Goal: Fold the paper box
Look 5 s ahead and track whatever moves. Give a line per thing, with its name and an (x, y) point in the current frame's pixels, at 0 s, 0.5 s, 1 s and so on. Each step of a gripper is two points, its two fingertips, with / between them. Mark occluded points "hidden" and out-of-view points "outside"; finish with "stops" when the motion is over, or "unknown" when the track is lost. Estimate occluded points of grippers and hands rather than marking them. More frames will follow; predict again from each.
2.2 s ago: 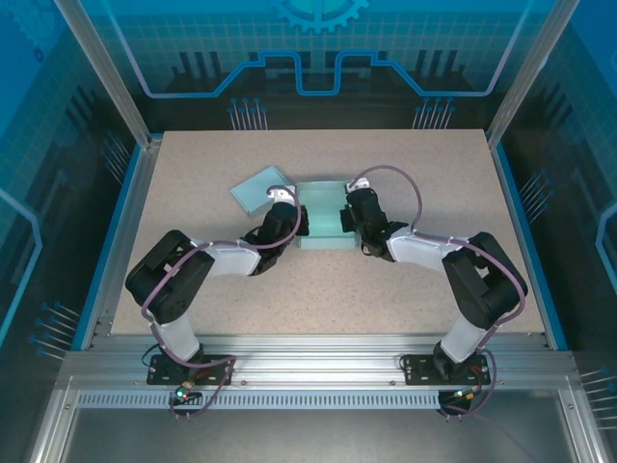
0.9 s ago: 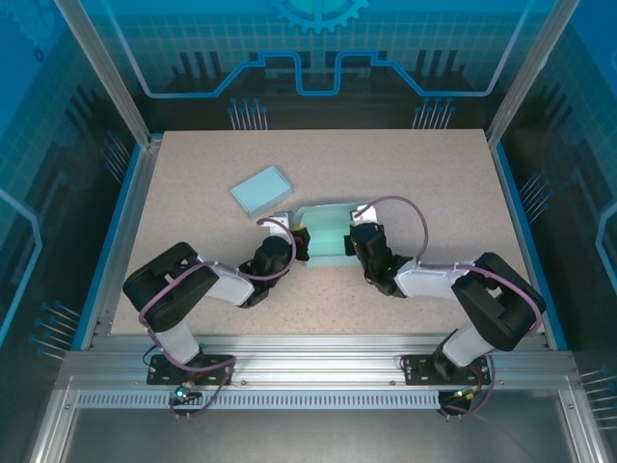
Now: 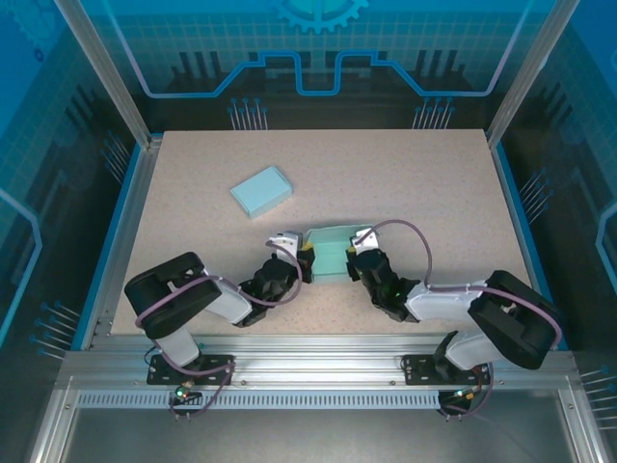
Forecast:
light blue foldable paper box: (335, 253) (343, 252) (351, 251) (358, 254) (342, 236) (339, 237) (336, 237) (336, 237) (336, 235) (334, 232) (333, 230)
robot's left gripper: (311, 246)/(312, 246) (319, 254)/(319, 254) (320, 255)/(321, 256) (322, 252)/(323, 252) (309, 227)/(309, 228) (297, 223)/(310, 234) (289, 226)/(305, 234) (290, 225)/(304, 230) (299, 226)/(306, 229) (303, 228)/(303, 228) (304, 220)/(304, 220)
robot's right gripper: (352, 247)/(361, 245) (357, 248)/(380, 242) (376, 251)/(401, 246) (392, 236)/(416, 235) (382, 236)/(403, 234) (379, 236)/(401, 233) (369, 224)/(388, 218) (361, 220)/(375, 214) (361, 218)/(371, 215) (360, 218)/(360, 218) (357, 217)/(358, 217)

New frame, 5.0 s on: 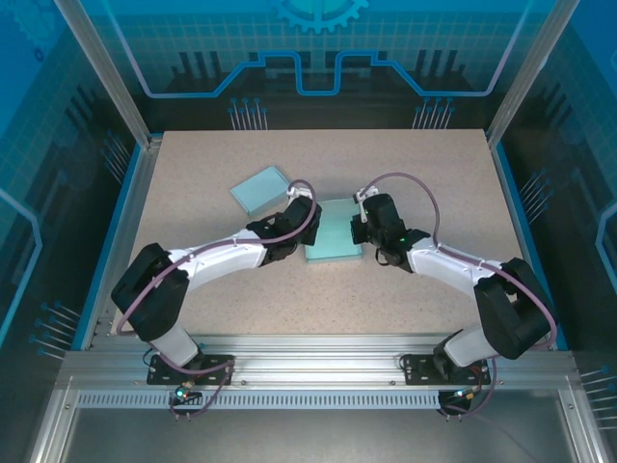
light blue foldable paper box: (333, 230) (331, 223) (329, 218) (329, 226) (323, 236) (318, 241) (314, 243) (315, 245) stops
robot's left gripper: (304, 220)/(304, 221) (305, 208)/(305, 208) (304, 213)/(305, 213) (302, 220)/(305, 220) (298, 245)/(315, 247) (287, 247)/(315, 251) (273, 244)/(297, 248) (293, 201)/(310, 203) (327, 217)/(338, 220) (325, 235)/(334, 237) (325, 245)/(333, 246)
robot's right gripper: (357, 217)/(358, 217) (354, 207)/(354, 207) (350, 207)/(351, 207) (352, 221)/(353, 221) (346, 241)/(347, 241) (345, 243)/(346, 243) (344, 245)/(345, 245) (346, 242)/(347, 242) (357, 241)/(358, 241) (369, 243)/(400, 238) (364, 237)/(398, 236)

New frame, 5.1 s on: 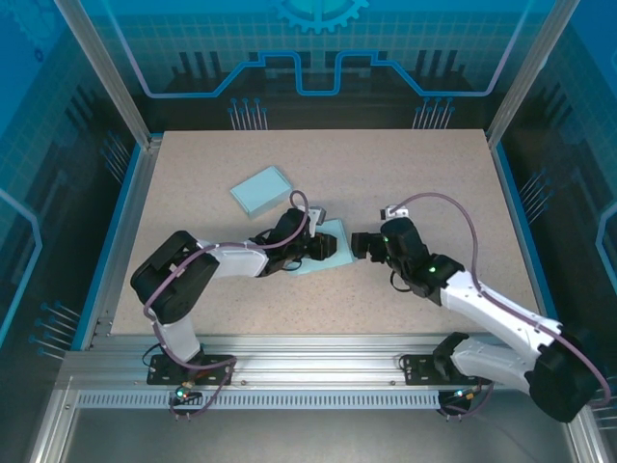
light blue foldable paper box: (319, 246) (317, 246) (317, 246) (317, 244) (319, 240) (319, 235) (319, 233) hidden (334, 266) stops
robot's left gripper: (327, 243)/(335, 244) (321, 233)/(336, 236) (271, 232)/(296, 232) (232, 235)/(263, 230) (226, 239)/(257, 234) (225, 240)/(256, 235) (213, 240)/(245, 233) (211, 236)/(244, 229) (230, 236)/(259, 230) (240, 236)/(267, 231) (256, 224)/(280, 226)
robot's right gripper: (360, 235)/(394, 234) (354, 235)/(388, 235) (331, 263)/(358, 241) (318, 278)/(333, 251) (310, 267)/(319, 248) (307, 251)/(308, 250) (305, 244)/(305, 244) (322, 242)/(323, 242) (324, 251)/(324, 251) (319, 257)/(325, 240) (321, 231)/(337, 210)

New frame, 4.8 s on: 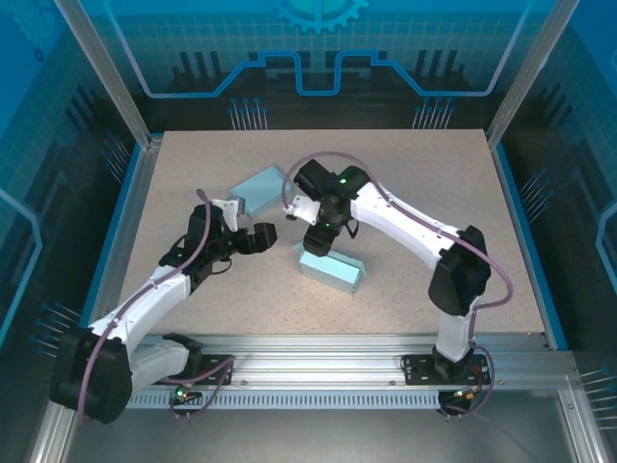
light blue foldable paper box: (332, 268) (332, 268) (332, 268) (330, 267) (332, 262) (328, 261) (321, 261) stops
robot's left gripper: (247, 231)/(274, 230) (280, 224)/(298, 234) (292, 238)/(303, 251) (297, 242)/(302, 247) (303, 246)/(303, 246) (297, 251)/(297, 251) (288, 254)/(288, 254) (286, 253)/(287, 253) (286, 251)/(286, 251) (286, 249)/(286, 249) (290, 246)/(291, 247)
robot's right gripper: (316, 248)/(326, 226) (353, 243)/(373, 231) (375, 273)/(393, 270) (363, 273)/(377, 270) (362, 263)/(365, 263) (359, 260)/(361, 260) (345, 256)/(356, 253) (348, 245)/(362, 241) (349, 244)/(350, 244) stops

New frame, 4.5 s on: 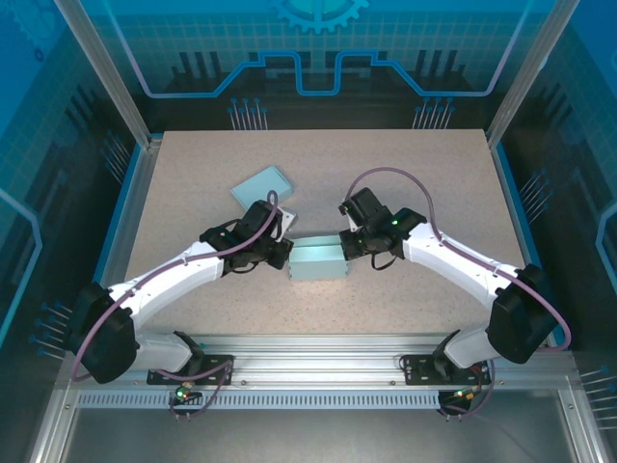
light blue foldable paper box: (318, 258) (320, 257) (321, 257) (322, 257) (324, 257) (324, 259) (324, 261) (324, 262) (320, 265) (317, 268) (313, 270)
robot's left gripper: (286, 248)/(286, 249) (290, 246)/(291, 247) (291, 247)/(294, 247) (293, 248)/(294, 248) (295, 248)/(297, 249) (294, 245)/(297, 245) (293, 250)/(294, 250) (295, 252)/(296, 252) (293, 257)/(300, 258) (288, 254)/(313, 261) (272, 253)/(301, 257)
robot's right gripper: (348, 244)/(349, 244) (349, 244)/(349, 244) (348, 241)/(349, 241) (349, 240)/(350, 240) (350, 241)/(351, 240) (350, 241)/(351, 241) (348, 243)/(349, 243) (352, 251)/(353, 250) (353, 255)/(353, 254) (348, 258)/(348, 258) (341, 259)/(341, 259)

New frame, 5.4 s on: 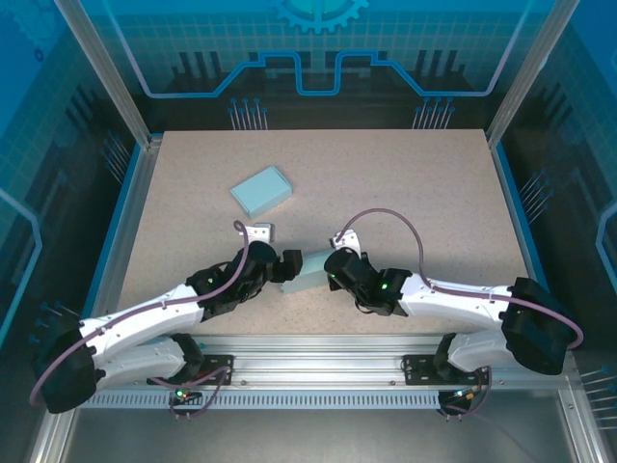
robot's left gripper: (266, 252)/(295, 253) (269, 258)/(293, 256) (276, 258)/(294, 255) (279, 257)/(296, 254) (280, 257)/(296, 253) (280, 258)/(297, 255) (279, 258)/(296, 254) (277, 260)/(295, 256) (266, 260)/(290, 257) (266, 269)/(284, 264) (278, 267)/(282, 266)
robot's right gripper: (337, 259)/(338, 259) (336, 259)/(337, 259) (335, 262)/(345, 259) (325, 270)/(343, 263) (327, 248)/(348, 246) (329, 252)/(341, 251) stops

